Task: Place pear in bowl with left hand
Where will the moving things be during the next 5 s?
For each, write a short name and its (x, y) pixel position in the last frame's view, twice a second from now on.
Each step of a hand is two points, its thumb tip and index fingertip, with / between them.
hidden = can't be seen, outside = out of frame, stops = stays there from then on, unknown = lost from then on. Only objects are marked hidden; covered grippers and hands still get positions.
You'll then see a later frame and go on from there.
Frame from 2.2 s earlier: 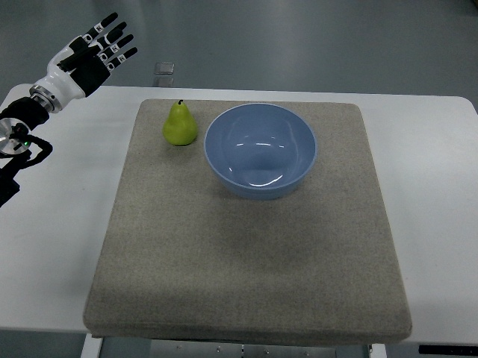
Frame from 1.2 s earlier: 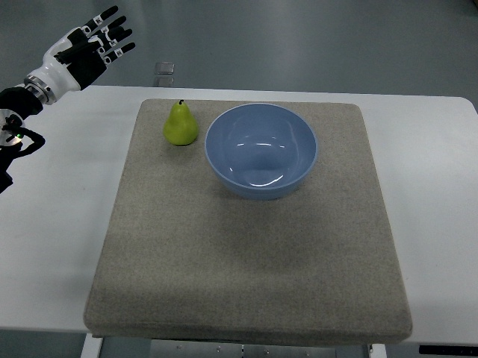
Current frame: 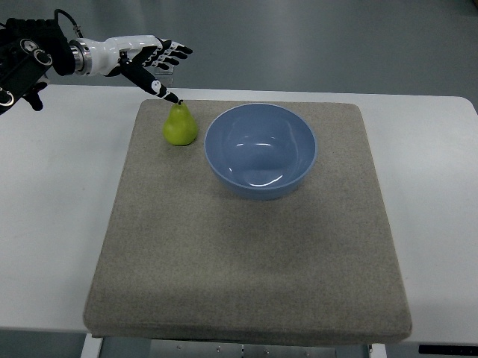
green pear: (180, 125) (180, 125) (180, 125) (181, 125) (181, 125) (181, 125) (182, 125) (181, 121) (176, 105) (168, 80) (171, 67)
black and white robot hand: (178, 101)/(191, 51) (169, 105)/(191, 56) (174, 136)/(201, 94) (175, 144)/(202, 103) (175, 147)/(202, 106) (175, 149)/(202, 108) (177, 149)/(203, 111) (178, 143)/(198, 113) (174, 127)/(192, 99) (168, 105)/(186, 73) (170, 93)/(190, 59)

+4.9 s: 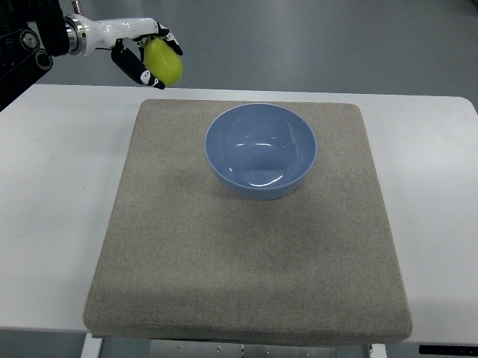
green pear: (163, 62) (200, 85) (237, 107) (260, 128) (255, 136) (252, 145) (257, 170) (256, 171) (252, 162) stops
black and white robot hand: (163, 88)/(181, 54) (196, 110)/(221, 78) (229, 133)/(260, 103) (251, 153)/(285, 126) (244, 160)/(278, 135) (241, 164)/(277, 136) (242, 153)/(287, 106) (257, 90)/(276, 21) (200, 38)/(191, 1) (138, 24)/(137, 3) (114, 28)/(121, 15)

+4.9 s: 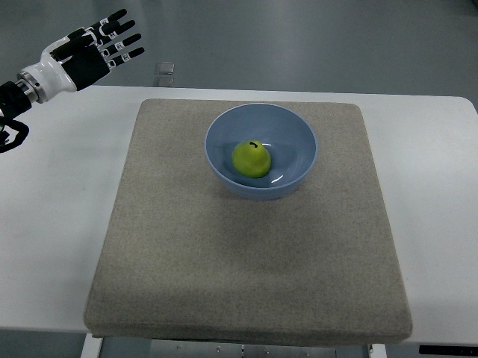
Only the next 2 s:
black and white robot hand: (118, 25)/(125, 11) (103, 37)/(108, 26) (100, 40)/(103, 30) (125, 43)/(129, 33) (139, 43)/(143, 34)

